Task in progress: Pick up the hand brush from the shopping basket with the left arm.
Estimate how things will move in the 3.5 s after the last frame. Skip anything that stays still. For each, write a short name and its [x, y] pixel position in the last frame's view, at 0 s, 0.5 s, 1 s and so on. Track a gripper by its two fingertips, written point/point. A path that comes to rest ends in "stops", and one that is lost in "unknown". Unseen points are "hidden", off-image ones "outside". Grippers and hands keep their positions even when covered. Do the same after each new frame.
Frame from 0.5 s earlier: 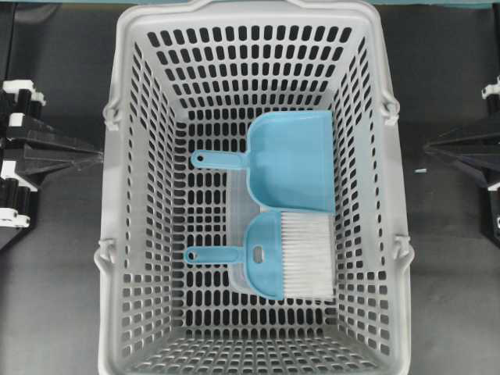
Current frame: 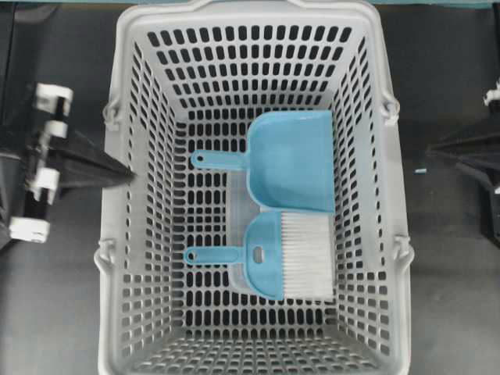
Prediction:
blue hand brush with white bristles: [270, 255] [270, 255] [270, 255] [270, 255] [270, 255] [270, 255] [270, 251] [270, 238]
left gripper: [134, 173]/[134, 177] [155, 179]/[154, 204] [177, 185]/[174, 231] [193, 195]/[189, 250] [199, 210]/[196, 257] [206, 225]/[203, 264] [204, 232]/[202, 262] [190, 226]/[188, 248]
right gripper: [427, 147]/[427, 152] [425, 142]/[428, 163] [423, 137]/[428, 174] [421, 134]/[428, 181] stops

